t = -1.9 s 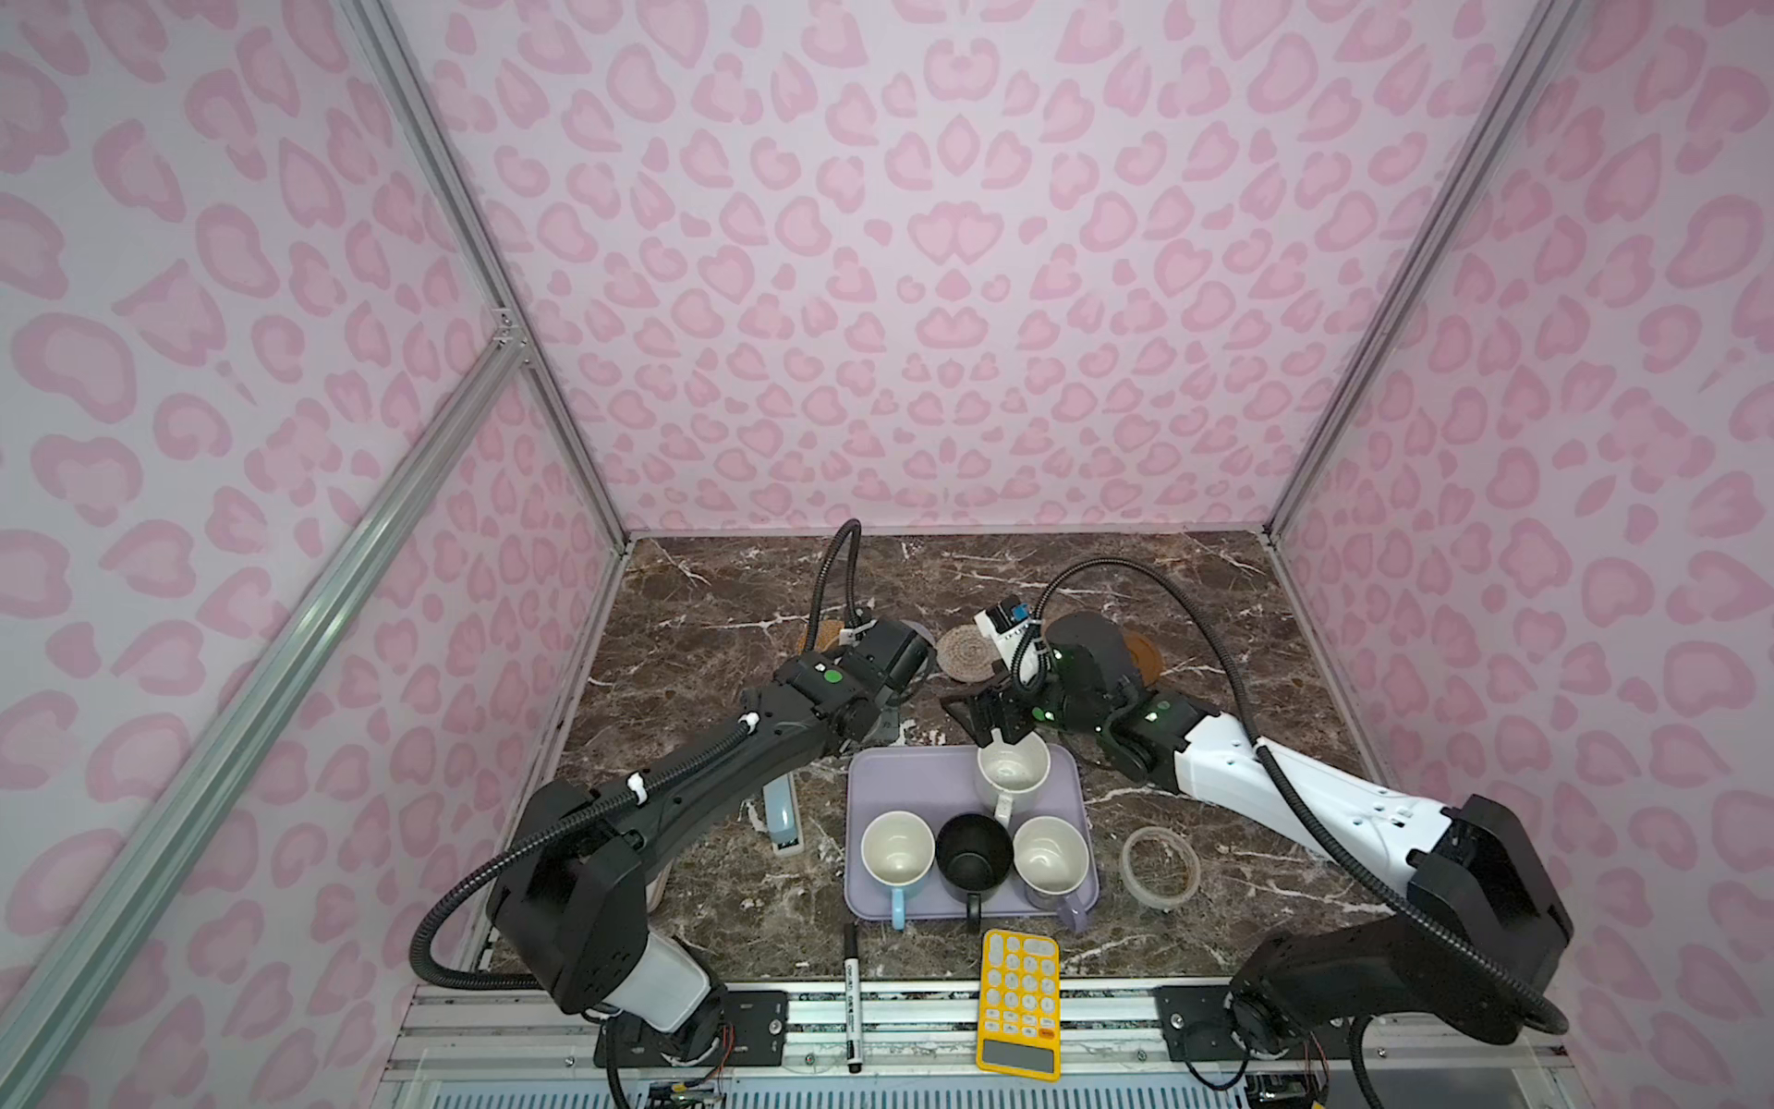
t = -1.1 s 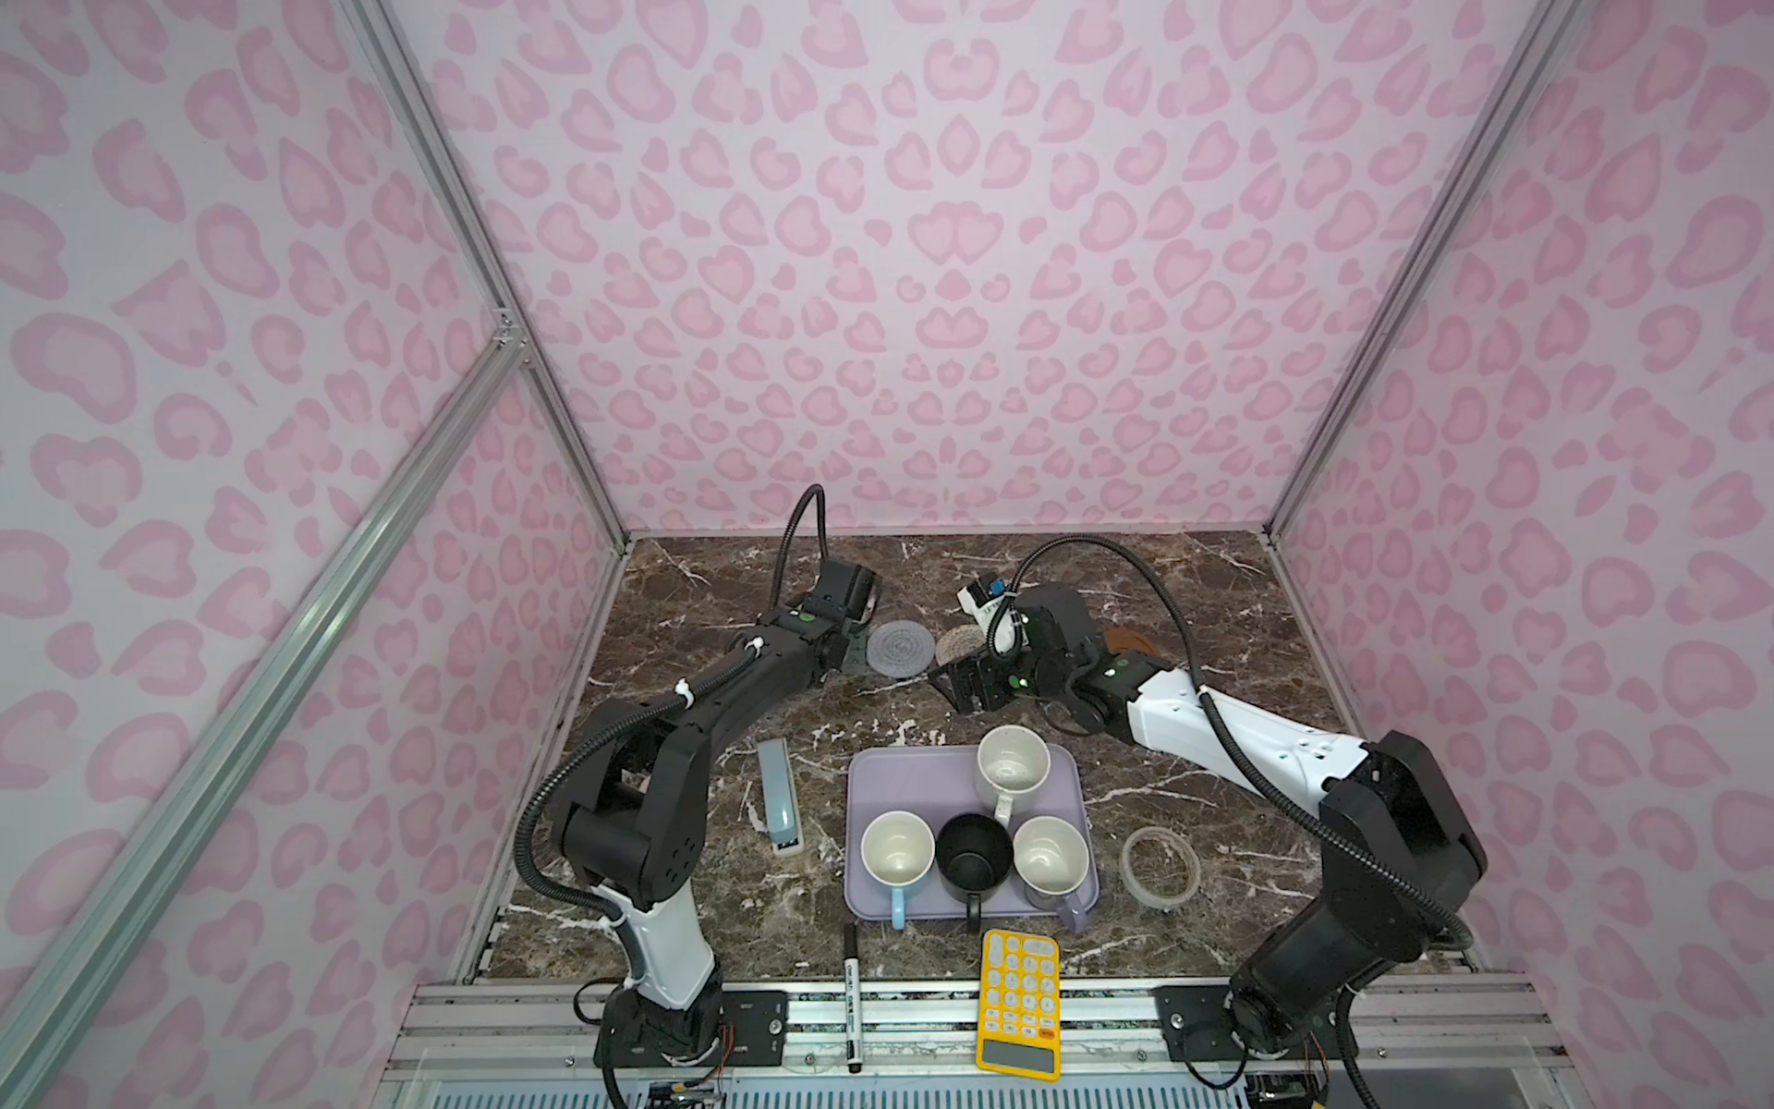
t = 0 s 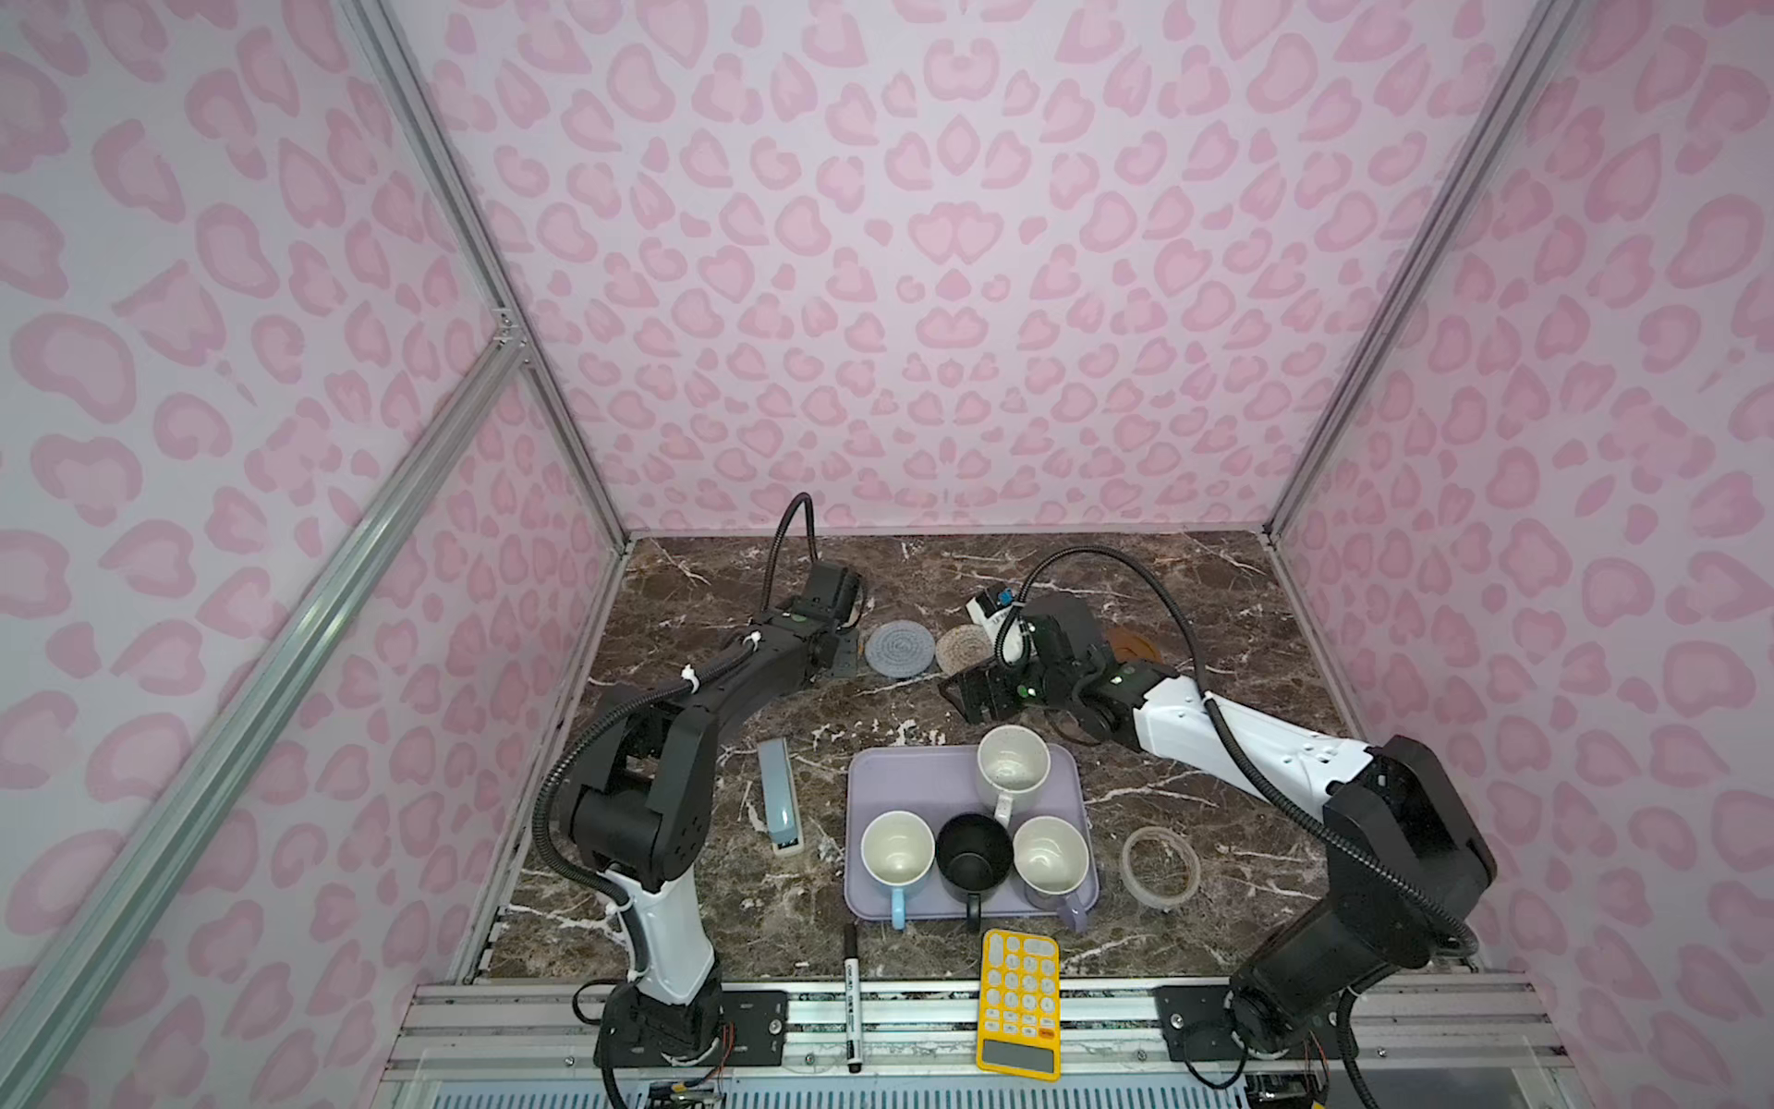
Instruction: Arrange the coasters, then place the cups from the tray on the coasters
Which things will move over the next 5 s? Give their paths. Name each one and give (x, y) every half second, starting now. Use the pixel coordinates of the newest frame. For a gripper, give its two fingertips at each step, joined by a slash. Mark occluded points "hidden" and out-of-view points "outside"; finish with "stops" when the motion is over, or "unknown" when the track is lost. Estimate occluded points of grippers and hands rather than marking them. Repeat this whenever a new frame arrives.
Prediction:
white mug: (1015, 771) (1015, 771) (1015, 771) (1015, 771) (1015, 771) (1012, 767) (1012, 760) (1017, 754) (1013, 733) (998, 693) (954, 640)
robot's left gripper: (820, 647)/(828, 647) (814, 649)/(831, 648) (789, 644)/(842, 637) (777, 647)/(840, 630) (862, 713)/(917, 707) (883, 747)/(940, 744) (891, 749)/(947, 746) (894, 747)/(949, 742) (897, 738)/(952, 731) (884, 716)/(940, 704) (823, 683)/(875, 662)
robot's right gripper: (940, 689)/(990, 663) (941, 689)/(991, 664) (949, 691)/(1002, 665) (1006, 700)/(1076, 683) (1012, 769)/(1076, 756) (992, 794)/(1052, 781) (999, 790)/(1044, 780) (1020, 789)/(1044, 783) (1029, 785)/(1039, 782) (1017, 739)/(1028, 736) (962, 676)/(973, 675)

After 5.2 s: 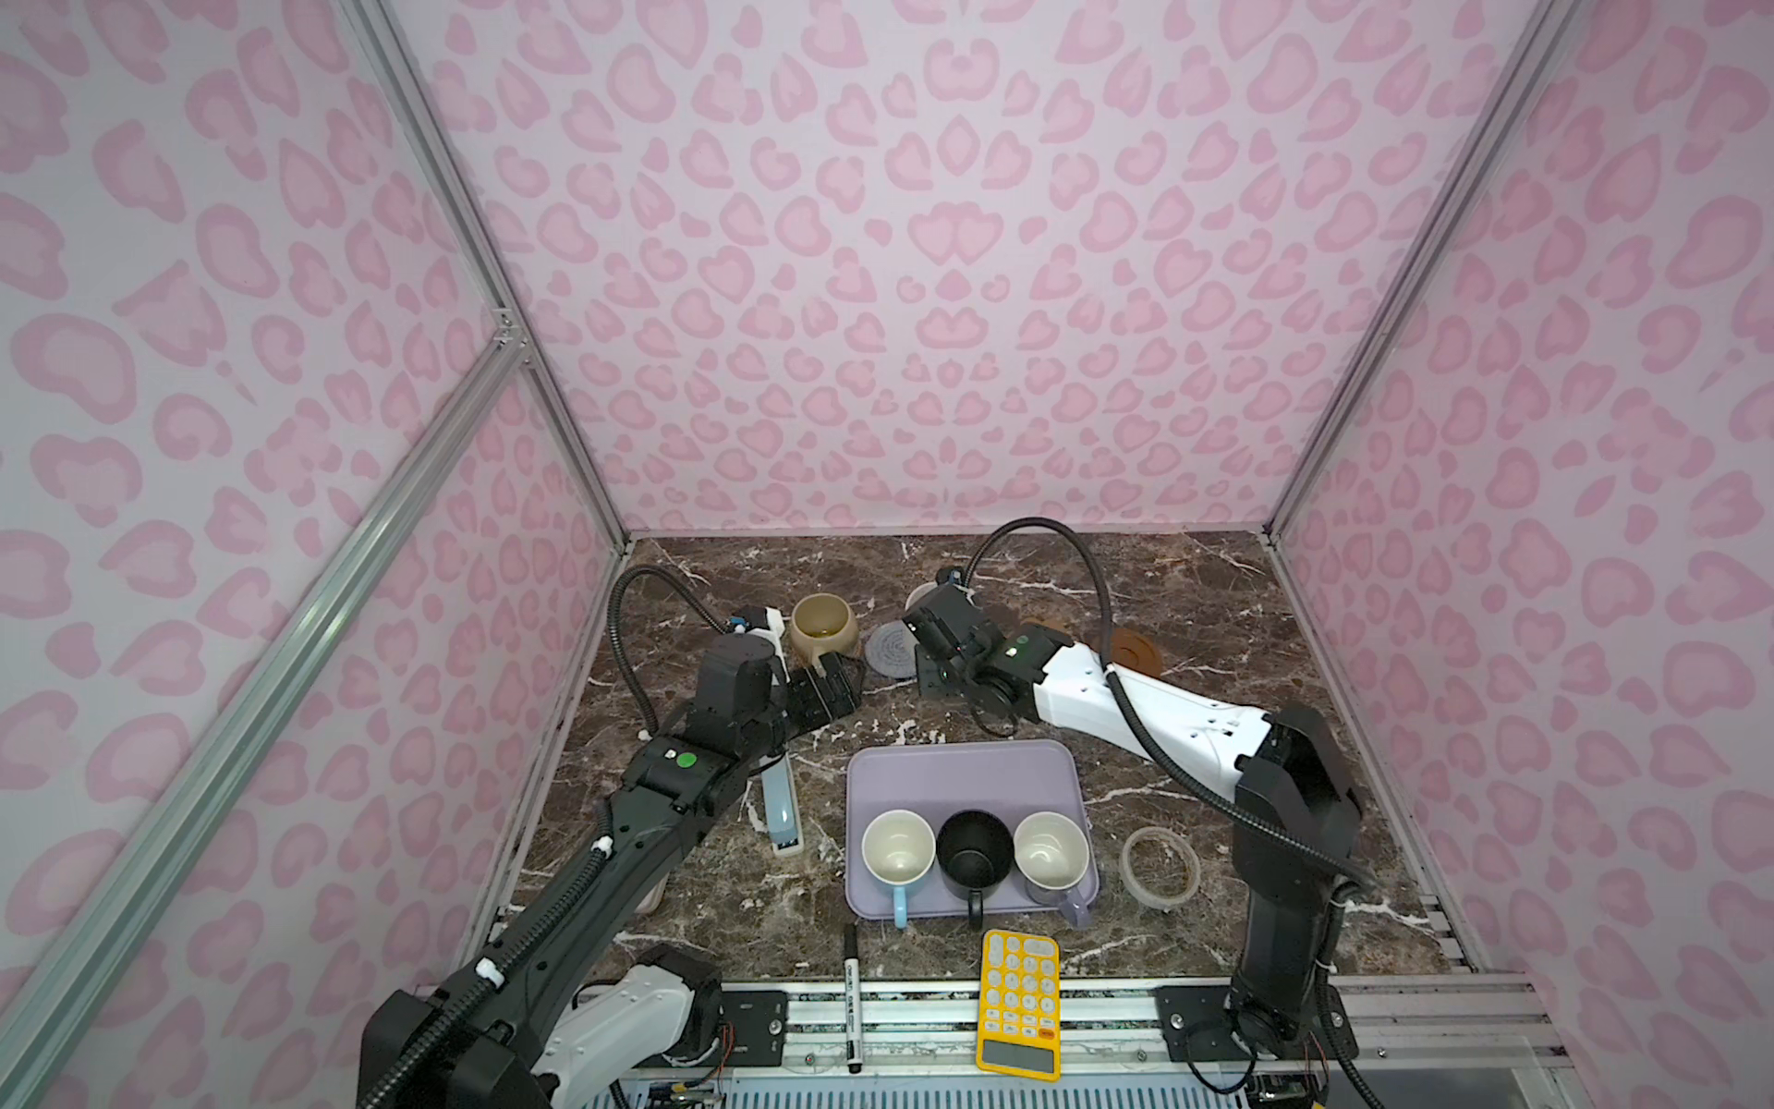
light blue mug: (898, 857) (898, 857) (898, 857) (898, 857) (898, 857) (898, 857) (898, 857) (897, 855) (894, 847) (891, 835) (882, 795)
robot's left gripper: (810, 687)/(862, 664) (789, 694)/(839, 668) (794, 698)/(843, 671) (794, 701)/(843, 673) (792, 700)/(840, 672) (798, 713)/(851, 691) (831, 789)/(895, 787) (860, 870)/(930, 884) (879, 887)/(918, 895) (891, 878)/(899, 879) (879, 838)/(887, 839)
robot's right gripper: (937, 658)/(949, 657) (910, 641)/(921, 640) (898, 644)/(908, 643) (898, 649)/(908, 648) (890, 647)/(913, 646) (894, 650)/(948, 645) (941, 681)/(1010, 669) (971, 721)/(1036, 699) stops

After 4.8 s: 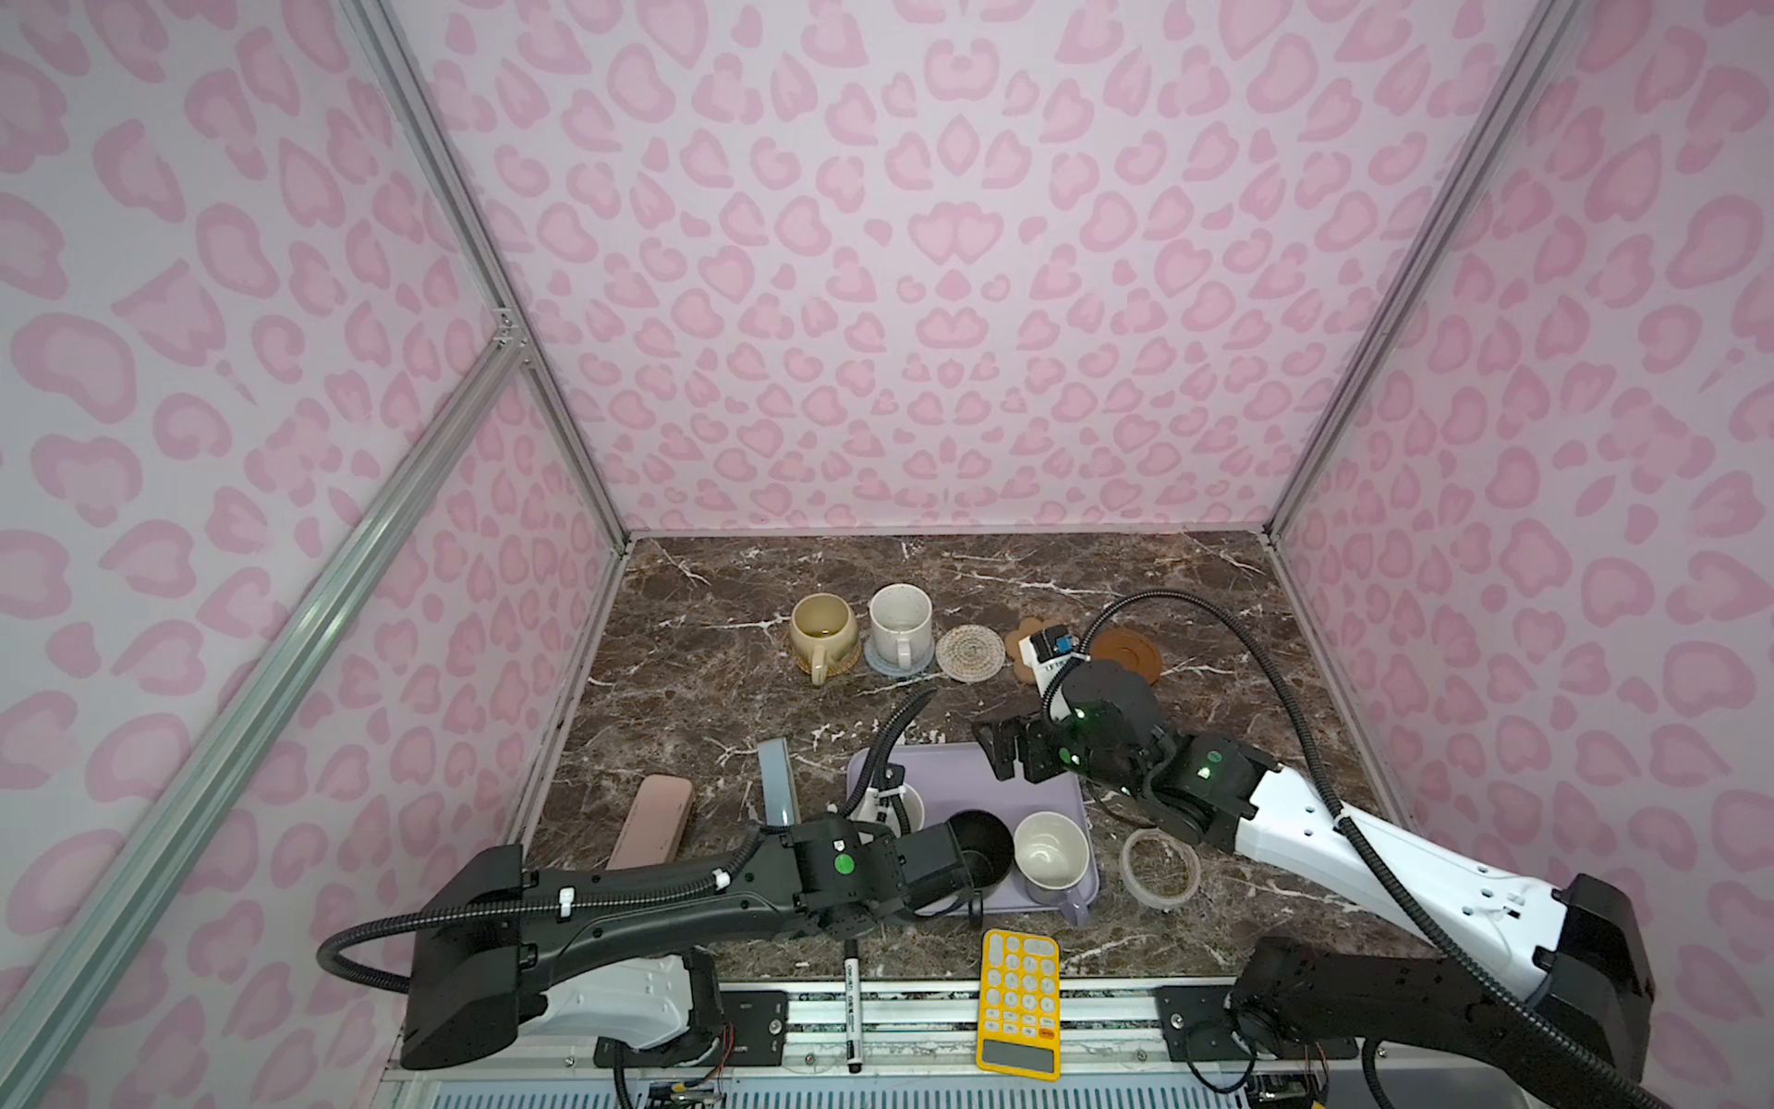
light blue mug: (890, 826) (894, 749) (939, 660) (973, 627) stops
robot's left gripper: (884, 866)/(892, 867) (877, 785)/(886, 786) (942, 685)/(950, 686) (986, 634)/(993, 634) (974, 649)/(981, 649) (972, 650)/(978, 650) (961, 651)/(988, 650) (923, 634)/(993, 626) (874, 742)/(937, 740) (848, 790)/(909, 787) (853, 812)/(909, 802)
robot's right gripper: (974, 726)/(1039, 705) (982, 715)/(1042, 699) (1024, 674)/(1081, 675) (1055, 658)/(1108, 671) (1050, 663)/(1101, 678) (1046, 672)/(1096, 686) (1046, 676)/(1096, 690) (1036, 738)/(1092, 729) (1000, 877)/(1044, 853) (956, 915)/(996, 896) (960, 881)/(990, 871)

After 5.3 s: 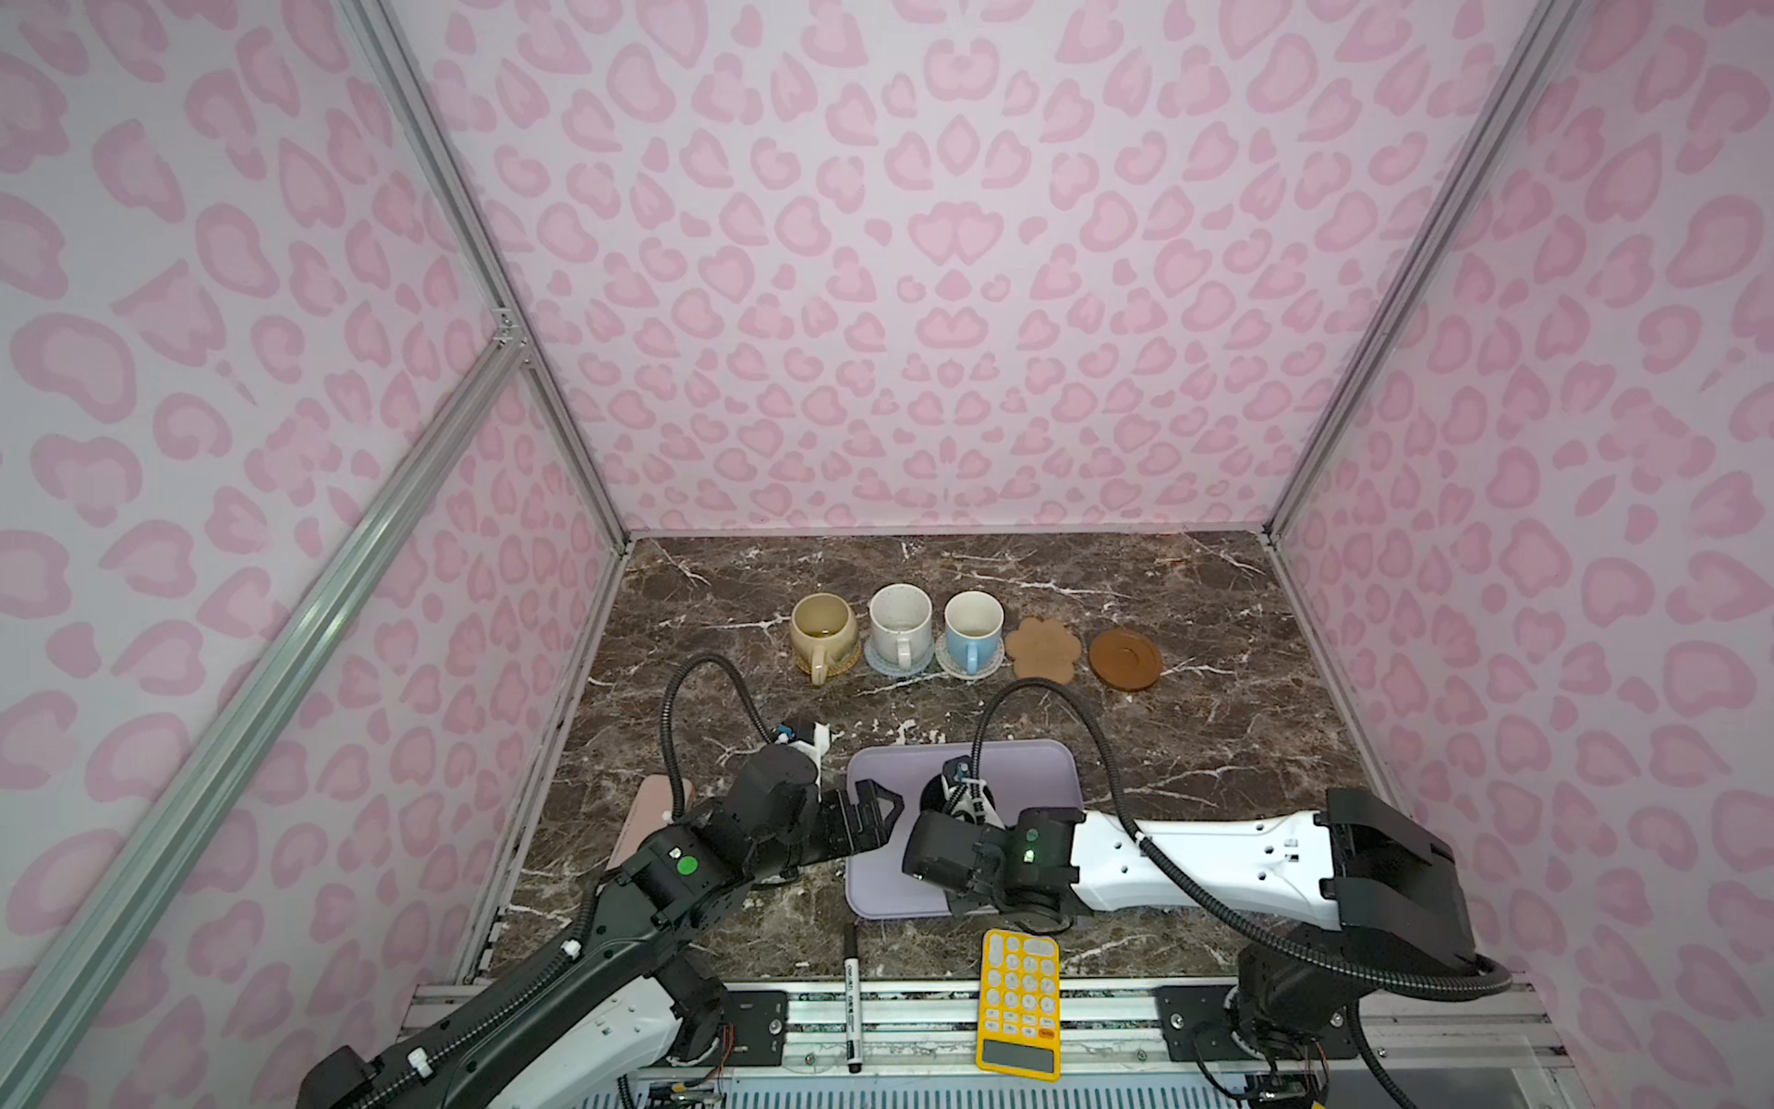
black mug: (956, 815) (945, 801) (945, 765) (1014, 684) (1050, 637) stops
robot's left gripper: (848, 813)/(901, 798) (846, 806)/(898, 790) (847, 781)/(898, 764) (888, 704)/(940, 685) (952, 646)/(1003, 620) (956, 636)/(1004, 605) (958, 638)/(1006, 607) (959, 640)/(1008, 609) (951, 641)/(1002, 614) (929, 674)/(984, 663) (922, 750)/(973, 743)
robot's right gripper: (958, 860)/(979, 854) (956, 846)/(964, 843) (956, 809)/(966, 806) (1020, 726)/(1031, 725) (1069, 672)/(1079, 673) (1045, 658)/(1054, 659) (1047, 656)/(1056, 656) (1045, 653)/(1061, 653) (1047, 639)/(1093, 641) (1063, 731)/(1134, 722) (1046, 852)/(1111, 825)

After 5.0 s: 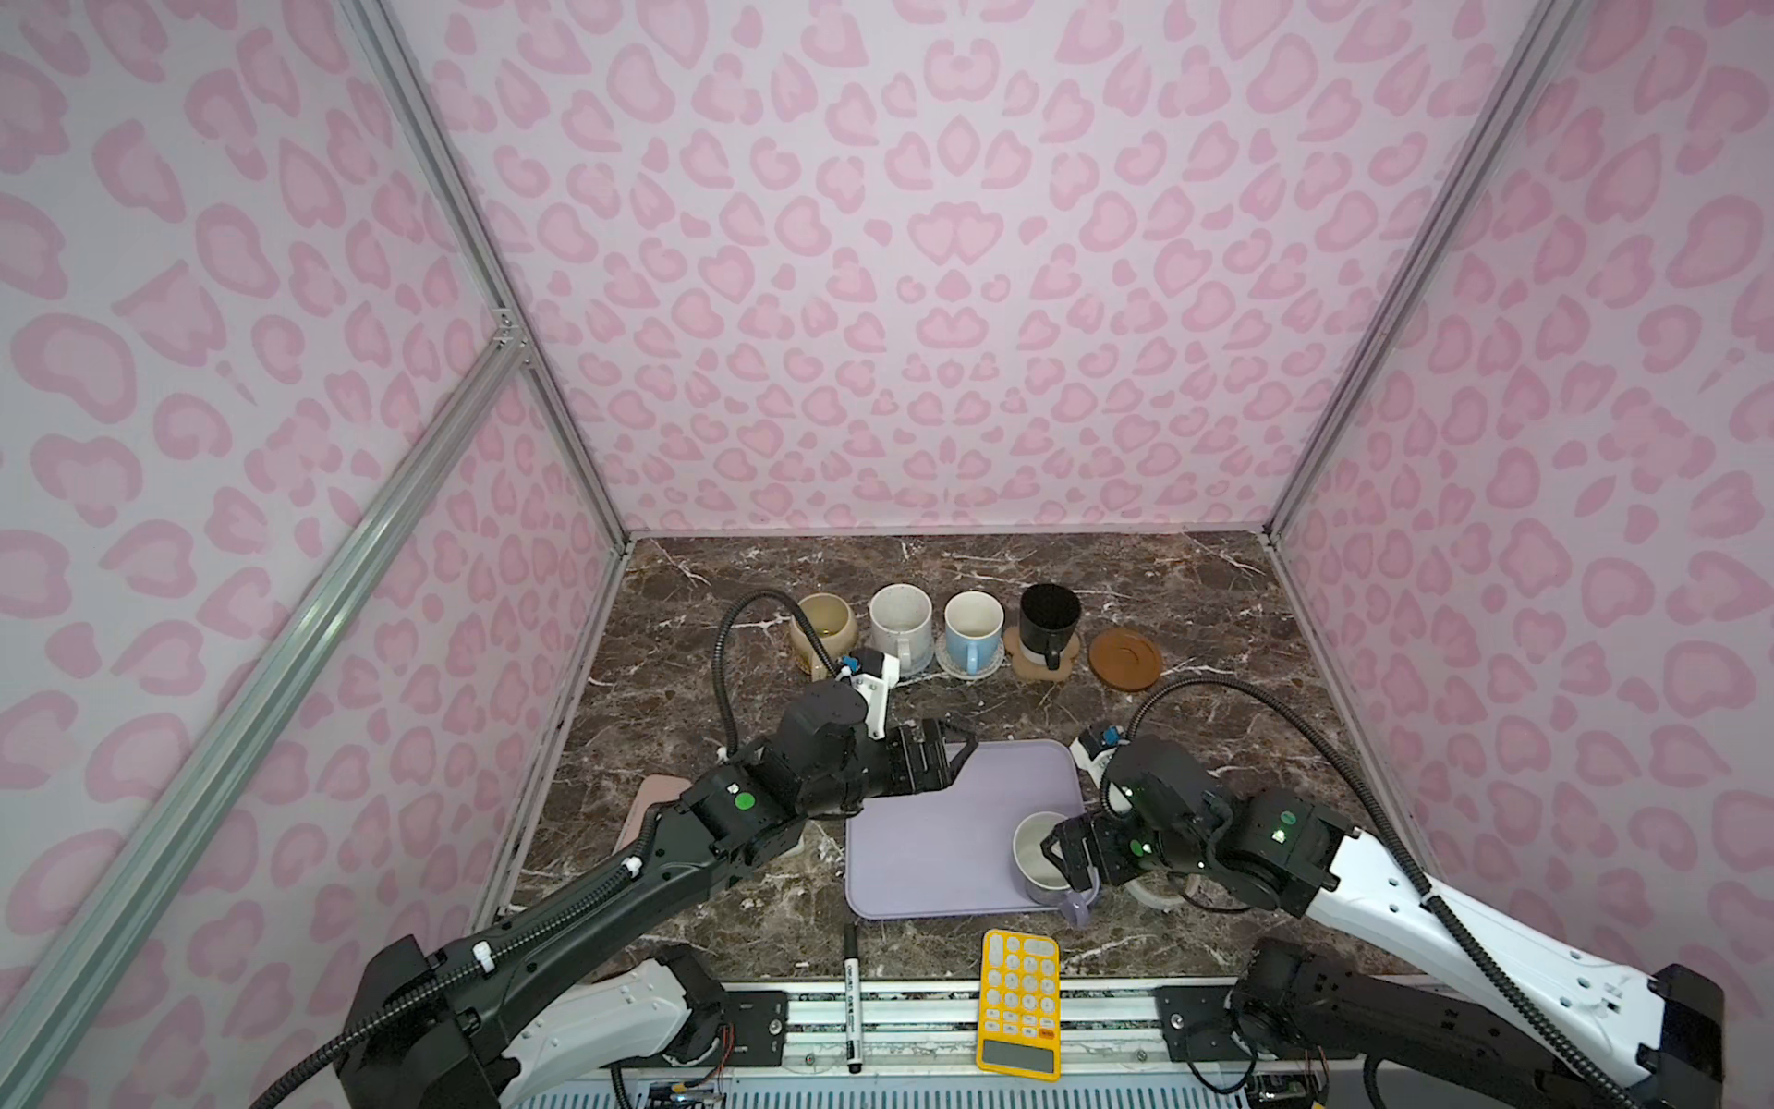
lavender mug: (1053, 859) (1049, 848) (1041, 830) (1031, 815) (1034, 805) (1048, 790) (1071, 754) (1112, 698) (1136, 656) (1143, 634) (1139, 631)
robot's left gripper: (922, 745)/(973, 738) (922, 787)/(972, 779) (919, 790)/(969, 776) (926, 796)/(976, 780) (919, 796)/(967, 779) (933, 783)/(982, 765) (952, 750)/(1003, 734) (987, 685)/(1043, 674) (1023, 631)/(1083, 619) (1050, 621)/(1111, 608) (1058, 619)/(1118, 604)
robot's right gripper: (1045, 847)/(1111, 821) (1048, 883)/(1094, 858) (1042, 877)/(1076, 861) (1044, 855)/(1051, 852) (1046, 846)/(1055, 843) (1058, 835)/(1068, 832) (1077, 810)/(1087, 807) (1120, 733)/(1129, 733) (1141, 696)/(1151, 698) (1138, 665)/(1146, 666) (1139, 658)/(1147, 659)

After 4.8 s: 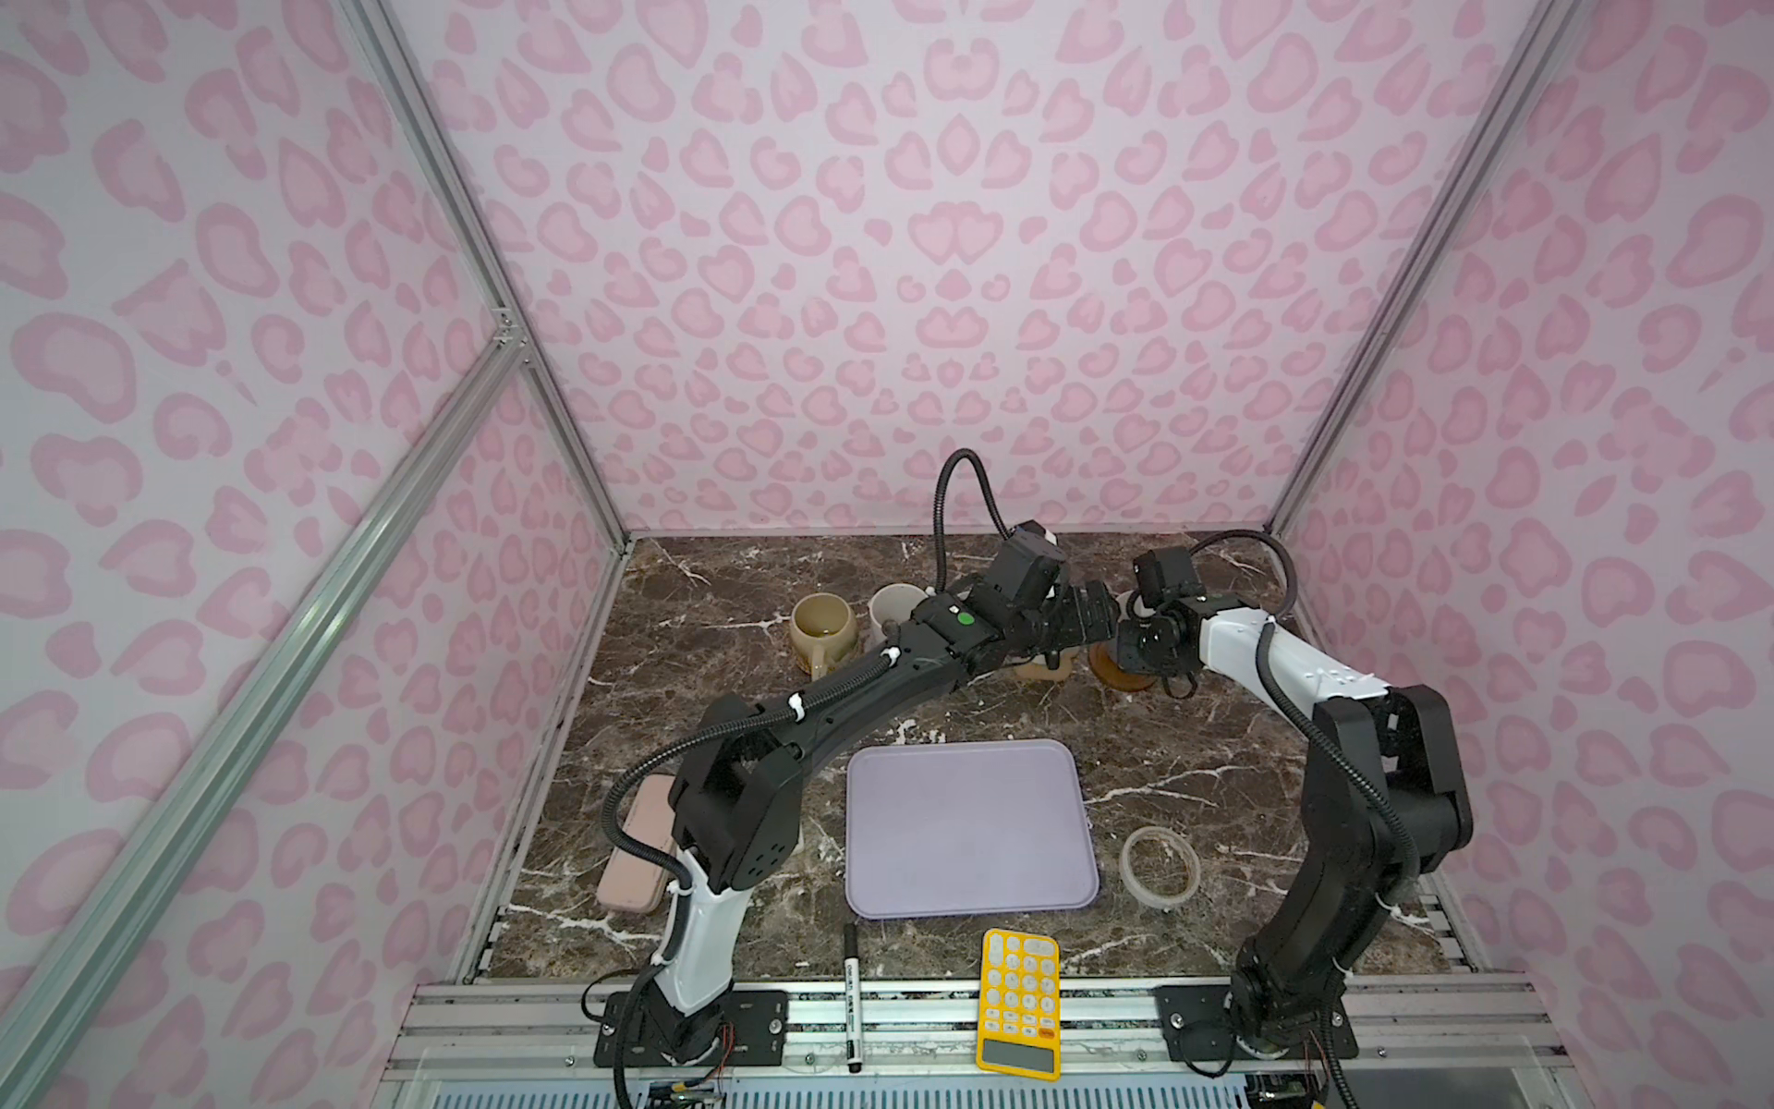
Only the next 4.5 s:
robot's left gripper: (1059, 620)/(1119, 606) (1052, 626)/(1111, 612) (1047, 627)/(1108, 612) (1046, 626)/(1107, 611) (1045, 625)/(1105, 610) (903, 640)/(970, 638) (677, 694)/(750, 677) (655, 700)/(722, 683) (677, 679)/(741, 668) (681, 677)/(745, 668)
robot's right gripper: (1138, 657)/(1147, 658) (1136, 663)/(1144, 663) (1131, 667)/(1140, 668) (1131, 665)/(1140, 666) (1125, 672)/(1151, 673) (1117, 661)/(1190, 665) (1183, 686)/(1250, 698) (1182, 686)/(1249, 695) (1167, 667)/(1238, 673) (1166, 671)/(1237, 677)

